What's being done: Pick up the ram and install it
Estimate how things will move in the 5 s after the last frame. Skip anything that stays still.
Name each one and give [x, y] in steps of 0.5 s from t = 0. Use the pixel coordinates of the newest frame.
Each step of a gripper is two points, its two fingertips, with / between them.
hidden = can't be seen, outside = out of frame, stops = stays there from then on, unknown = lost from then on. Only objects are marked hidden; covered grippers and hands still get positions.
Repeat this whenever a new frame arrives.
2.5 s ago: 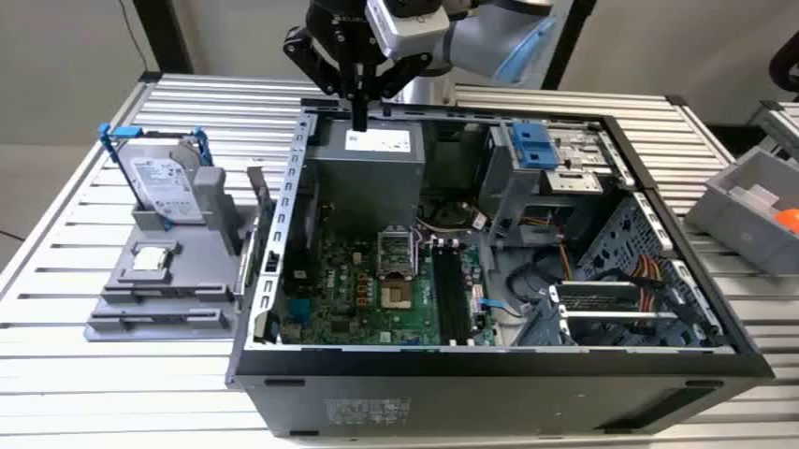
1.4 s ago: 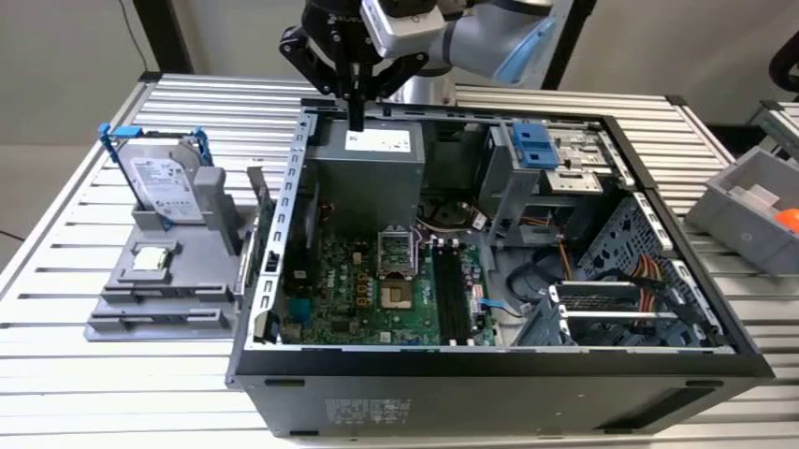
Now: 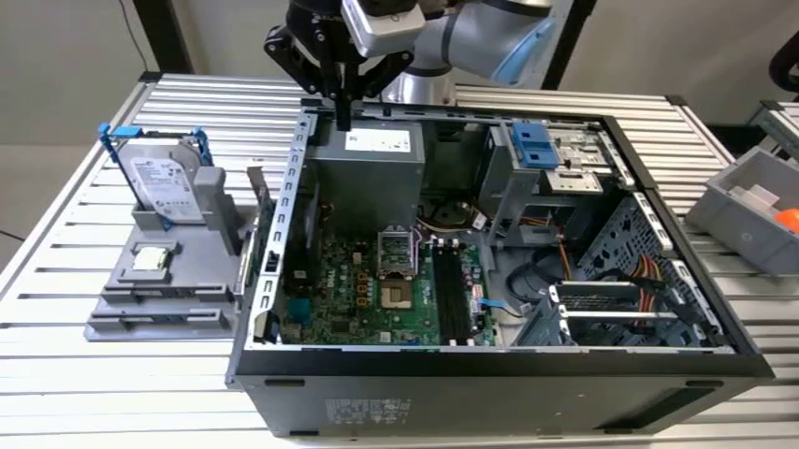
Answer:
gripper: [345, 125]/[345, 125] [341, 124]/[341, 124] [334, 124]/[334, 124] [327, 124]/[327, 124] [318, 124]/[318, 124] [310, 123]/[310, 123] [303, 123]/[303, 123] [295, 123]/[295, 123] [289, 123]/[289, 123] [281, 122]/[281, 122] [275, 122]/[275, 122]

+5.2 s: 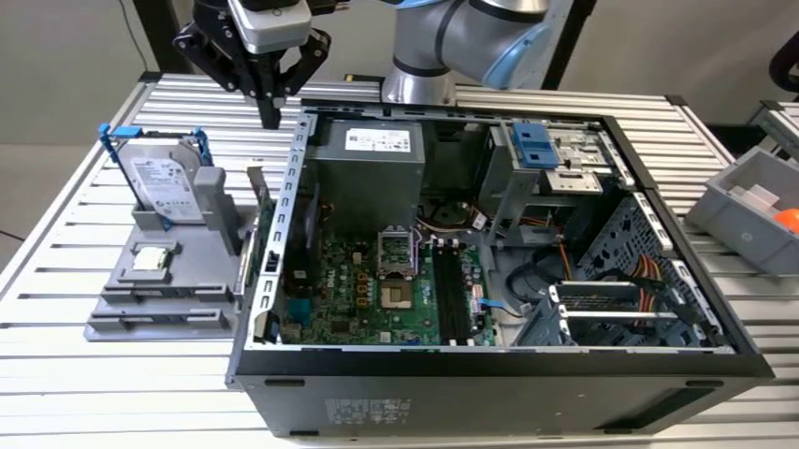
gripper: [273, 122]/[273, 122] [271, 122]/[271, 122] [270, 122]/[270, 122] [268, 122]/[268, 122] [267, 122]/[267, 122] [261, 122]/[261, 122] [254, 121]/[254, 121] [248, 121]/[248, 121] stops

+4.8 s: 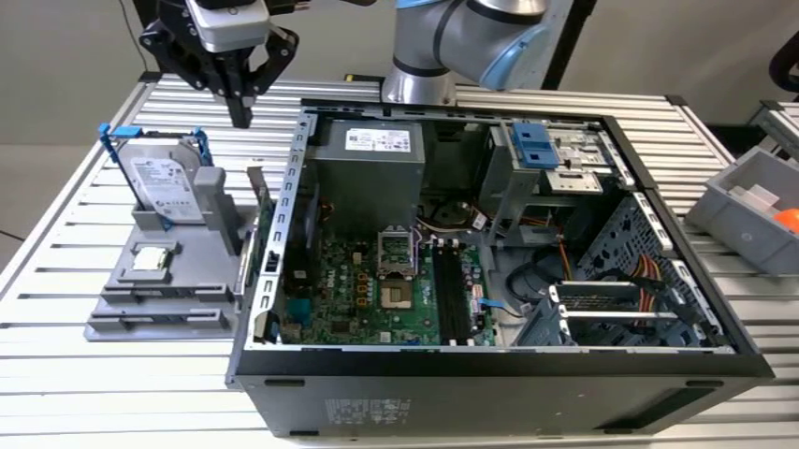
gripper: [244, 120]/[244, 120] [243, 120]/[243, 120] [242, 118]/[242, 118] [241, 118]/[241, 118] [240, 118]/[240, 118] [239, 118]/[239, 118] [239, 117]/[239, 117] [238, 117]/[238, 117] [238, 117]/[238, 117] [235, 117]/[235, 117] [228, 117]/[228, 117]

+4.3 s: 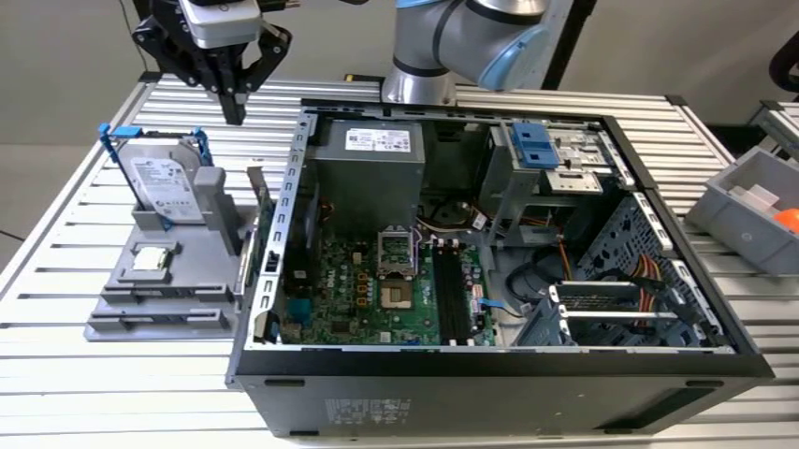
gripper: [237, 117]/[237, 117] [231, 117]/[231, 117] [224, 117]/[224, 117] [220, 116]/[220, 116] [219, 116]/[219, 116] [215, 116]/[215, 116] [209, 116]/[209, 116] [200, 116]/[200, 116] [192, 115]/[192, 115] [185, 115]/[185, 115] [179, 115]/[179, 115]

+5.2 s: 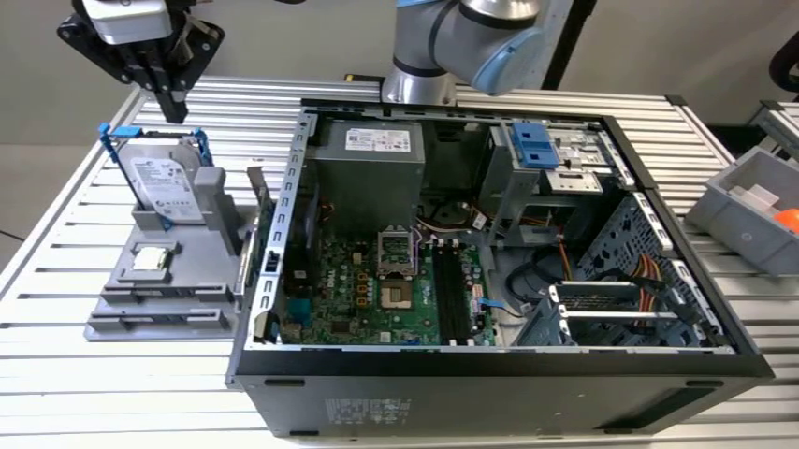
gripper: [177, 115]/[177, 115] [172, 114]/[172, 114] [166, 114]/[166, 114] [160, 114]/[160, 114] [152, 114]/[152, 114] [145, 113]/[145, 113] [142, 113]/[142, 113] [141, 113]/[141, 113] [139, 116]/[139, 116] [136, 120]/[136, 120] [131, 123]/[131, 123]

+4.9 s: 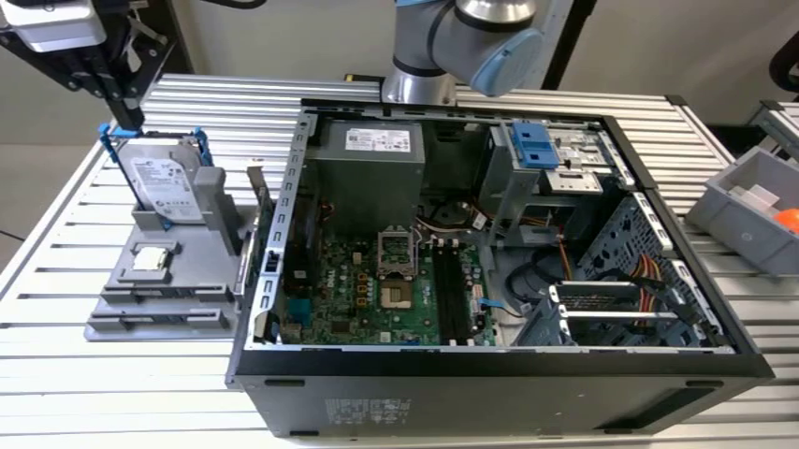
gripper: [132, 123]/[132, 123] [129, 126]/[129, 126] [125, 130]/[125, 130] [122, 134]/[122, 134] [119, 136]/[119, 136] [118, 139]/[118, 139] [116, 140]/[116, 140] [115, 141]/[115, 141] stops

